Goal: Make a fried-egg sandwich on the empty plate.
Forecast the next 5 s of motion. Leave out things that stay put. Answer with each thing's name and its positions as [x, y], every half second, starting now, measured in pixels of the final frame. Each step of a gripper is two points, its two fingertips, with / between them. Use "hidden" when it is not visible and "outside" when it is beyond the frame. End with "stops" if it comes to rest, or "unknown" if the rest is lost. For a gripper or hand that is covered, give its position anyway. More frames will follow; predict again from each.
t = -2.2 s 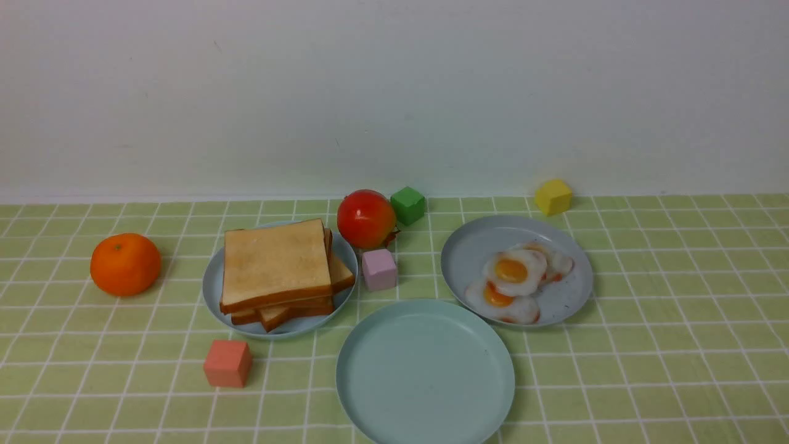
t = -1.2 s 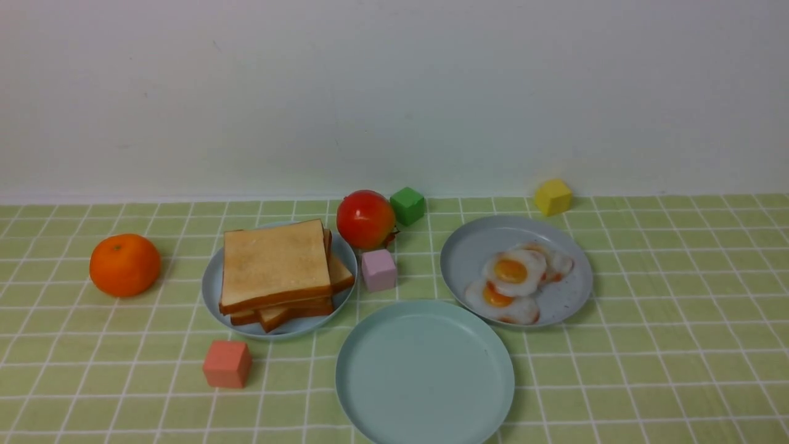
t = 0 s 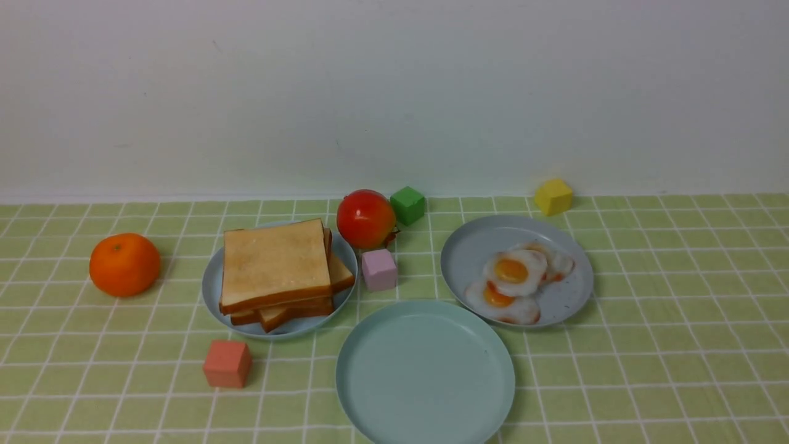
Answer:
slice of toast: [276, 264] [276, 264] [276, 264] [276, 264] [278, 266] [280, 269] [364, 273] [404, 323] [419, 363] stops
robot's left gripper: outside outside [157, 255]/[180, 241] [208, 253]/[226, 246] [218, 271]/[236, 263] [236, 270]/[238, 269] [288, 244]/[289, 243] [385, 336]/[387, 335] [360, 361]/[386, 354] [360, 242]/[393, 242] [379, 255]/[379, 255]
robot's right gripper: outside outside [739, 244]/[768, 249] [704, 260]/[732, 260] [703, 259]/[730, 260] [703, 263]/[730, 263] [702, 264]/[730, 265] [703, 264]/[730, 265] [698, 264]/[725, 265] [630, 260]/[668, 271] [539, 253]/[567, 277]

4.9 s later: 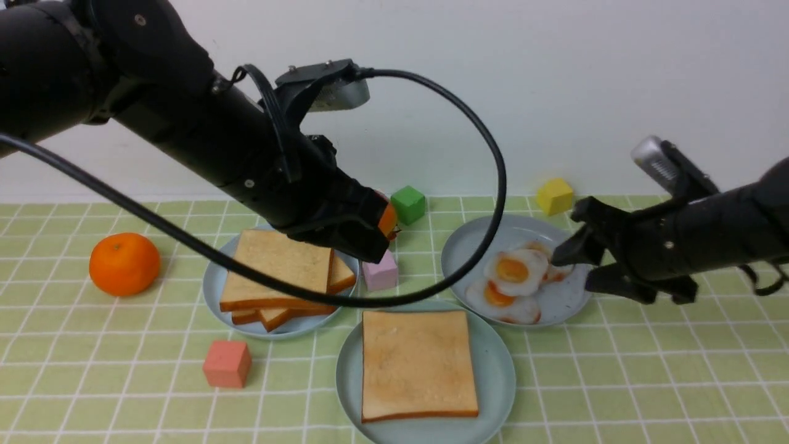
slice of toast: [277, 270] [277, 270] [277, 270] [277, 270] [280, 269] [280, 269] [280, 269] [280, 269] [300, 273] [349, 283] [398, 293]
fried egg: [515, 271] [515, 271] [515, 271] [516, 261] [455, 234] [411, 339] [417, 355] stops
robot's left gripper: [380, 252]/[380, 252] [379, 253]/[379, 253] [377, 253]/[377, 253] [366, 260]/[366, 260] [251, 288]/[251, 288] [242, 312]/[243, 312] [230, 268]/[232, 267] [206, 263]/[214, 259] [217, 279]/[242, 268] [241, 280]/[244, 278] [316, 265]/[319, 263]
robot's right gripper: [556, 259]/[587, 282] [529, 257]/[555, 280] [527, 260]/[545, 284] [535, 266]/[540, 273] [482, 225]/[488, 230] [429, 326]/[442, 331] [525, 245]/[576, 245] [508, 311]/[551, 261] [523, 309]/[524, 308] [524, 305]/[525, 304] [542, 295]/[543, 294]

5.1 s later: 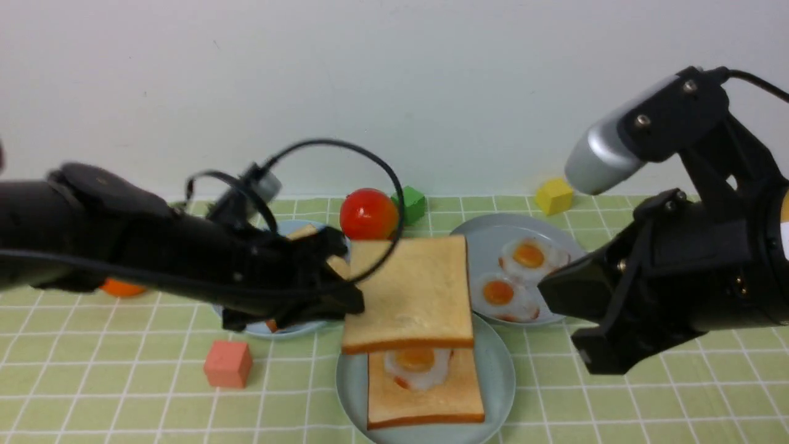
slice of toast: [408, 295] [424, 344] [422, 353] stops
robot's left gripper: [352, 307]/[356, 305] [373, 361]/[377, 359] [354, 355]/[385, 341] [205, 337]/[235, 325] outside outside outside outside stops
robot's right gripper: [550, 295]/[551, 294] [559, 301]/[561, 299] [591, 290]/[595, 286] outside outside outside outside outside outside outside outside

